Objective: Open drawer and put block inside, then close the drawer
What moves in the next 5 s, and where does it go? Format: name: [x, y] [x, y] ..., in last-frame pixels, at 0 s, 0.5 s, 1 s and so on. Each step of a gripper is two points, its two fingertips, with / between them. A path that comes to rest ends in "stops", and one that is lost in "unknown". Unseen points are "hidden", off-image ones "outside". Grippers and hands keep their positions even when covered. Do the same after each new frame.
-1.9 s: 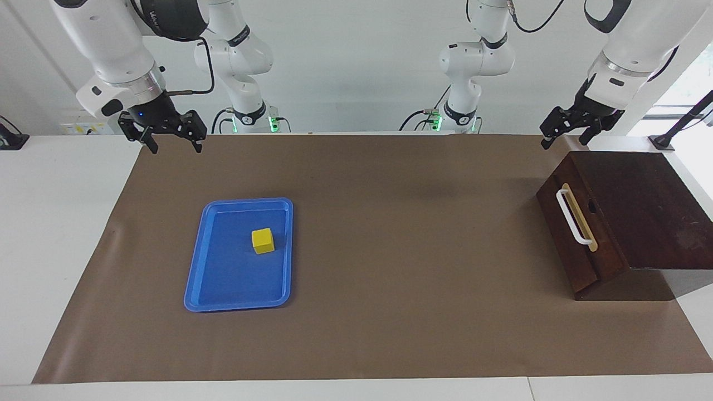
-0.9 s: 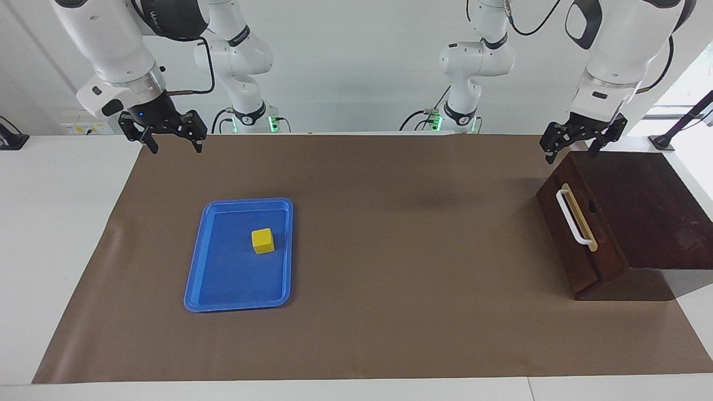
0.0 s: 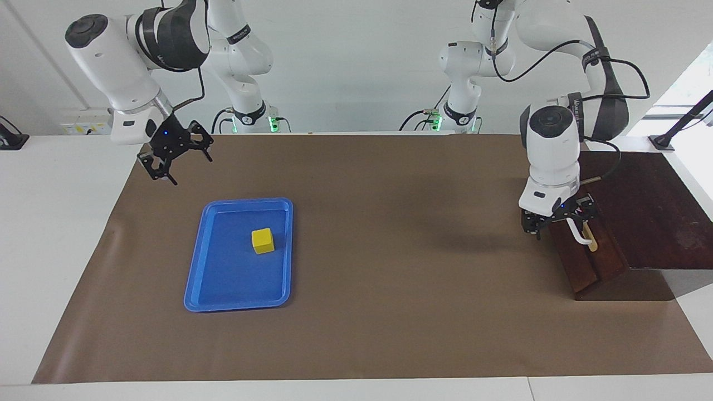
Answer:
yellow block: [263, 241] [263, 241] [263, 241] [263, 241] [263, 241] [263, 241] [263, 241] [263, 241] [263, 240] [265, 235] [285, 221]
wooden drawer with white handle: [615, 221] [615, 221] [615, 221] [599, 221] [576, 221] [563, 221] stops
robot's left gripper: [539, 236]/[578, 227] [544, 237]/[582, 230] [546, 237]/[582, 230] [526, 241]/[561, 234] [500, 242]/[534, 236] [487, 243]/[520, 235] [491, 237]/[525, 226] [487, 219]/[513, 201] [473, 195]/[484, 169] [483, 195]/[472, 166] [491, 202]/[475, 173]
robot's right gripper: [175, 181]/[207, 161] [213, 214]/[225, 186] [241, 229]/[243, 202] [252, 245]/[248, 219] [266, 239]/[257, 216] [260, 244]/[254, 220] [258, 253]/[253, 227] [261, 251]/[255, 227] [264, 246]/[260, 232] [264, 245]/[261, 230] [286, 231]/[282, 213]

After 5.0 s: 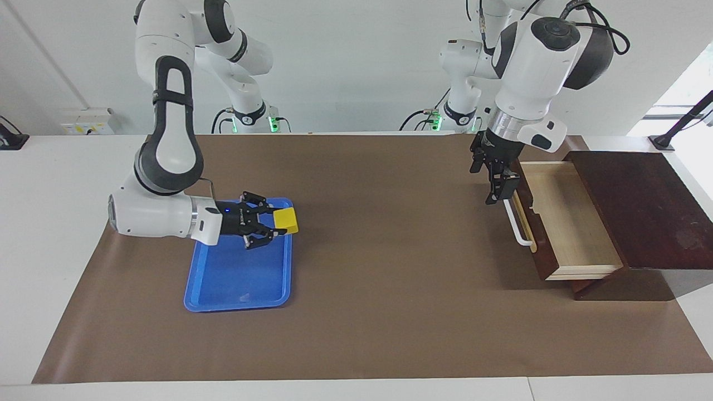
yellow block: [285, 221] [348, 210] [386, 210] [401, 209] [400, 211] [398, 212] [397, 212] [399, 213] [441, 202] [550, 190] [564, 197]
robot's left gripper: [491, 202]/[475, 173] [469, 226]/[453, 196] [438, 228]/[425, 198] [420, 228]/[410, 198] [417, 228]/[407, 198] [410, 226]/[402, 201] [408, 225]/[402, 207] [410, 225]/[405, 208] [453, 214]/[447, 196] [564, 201]/[556, 182] [582, 210]/[574, 193]
robot's right gripper: [286, 231]/[283, 213] [352, 221]/[350, 202] [389, 220]/[387, 202] [403, 217]/[399, 201] [400, 220]/[396, 204] [400, 220]/[396, 204] [399, 220]/[395, 204] [398, 223]/[393, 200] [392, 227]/[387, 199] [330, 239]/[336, 206] [252, 237]/[272, 204]

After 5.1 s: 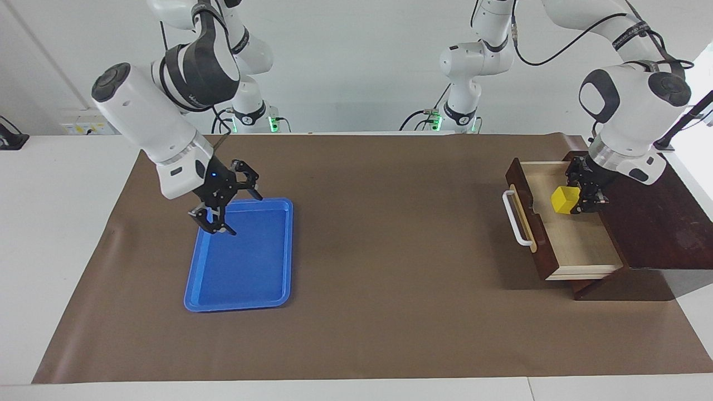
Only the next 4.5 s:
yellow block: [566, 199] [559, 204] [557, 212] [564, 210] [573, 209] hidden hidden hidden hidden hidden
wooden drawer with white handle: [563, 221] [563, 221] [563, 221] [568, 220] [584, 220] [615, 221] stops
robot's left gripper: [576, 211]/[568, 194] [569, 219]/[560, 198] [555, 214]/[545, 185] [519, 221]/[512, 193] [557, 224]/[547, 196] [590, 222]/[578, 195] [569, 192]/[578, 166] [545, 159]/[574, 147] [536, 155]/[570, 149] [532, 154]/[567, 150]
robot's right gripper: [233, 232]/[258, 200] [178, 181]/[217, 162] [155, 146]/[198, 142] [153, 159]/[194, 157] stops

